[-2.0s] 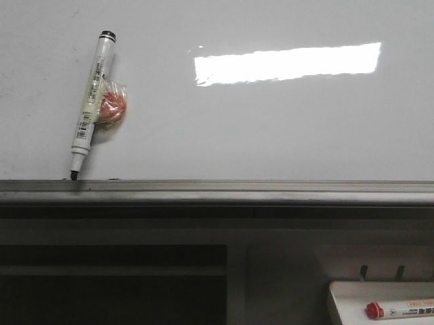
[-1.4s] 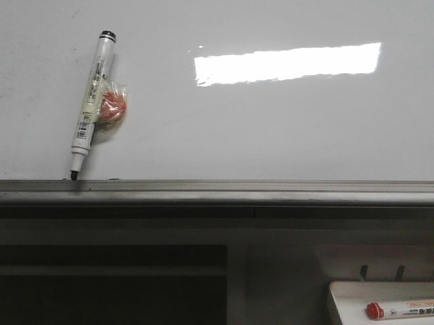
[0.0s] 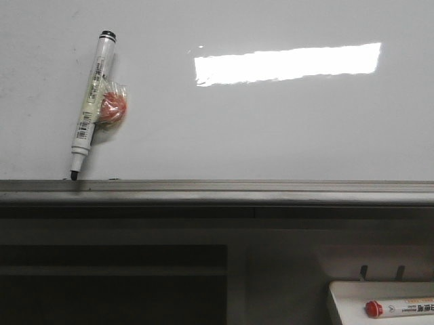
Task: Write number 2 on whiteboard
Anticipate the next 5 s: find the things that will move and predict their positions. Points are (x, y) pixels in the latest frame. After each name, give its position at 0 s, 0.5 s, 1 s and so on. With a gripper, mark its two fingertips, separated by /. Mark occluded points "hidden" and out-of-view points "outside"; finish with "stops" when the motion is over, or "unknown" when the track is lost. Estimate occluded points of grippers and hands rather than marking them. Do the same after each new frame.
black-tipped white marker with taped red magnet: (93, 104) (93, 104) (93, 104) (93, 104) (94, 104) (131, 37) (132, 5) (140, 1) (144, 3) (104, 3) hidden
left gripper: outside outside outside outside (121, 149)/(92, 146) (125, 109)/(108, 97) (126, 50)/(120, 31) (135, 39)/(131, 18) (146, 58)/(155, 22) outside outside

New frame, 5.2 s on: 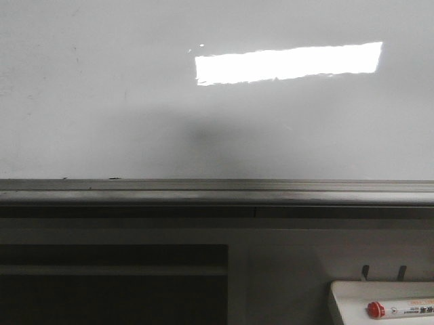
black-tipped white marker with taped red magnet: hidden hidden (247, 1) (216, 37) (211, 58) (333, 69) hidden hidden hidden hidden hidden
right gripper: outside outside outside (193, 42)/(216, 39) (204, 47)/(226, 43) (330, 54)/(348, 54) outside outside outside outside outside

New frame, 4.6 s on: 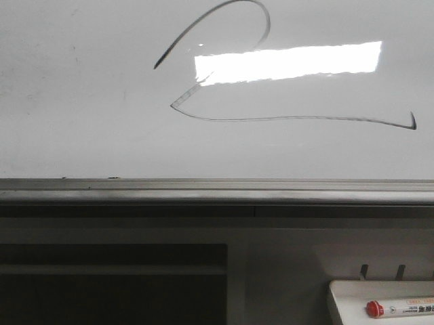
left gripper: outside outside outside (79, 25)/(52, 30) (88, 18)/(46, 26) (96, 12)/(42, 22) outside outside outside outside outside

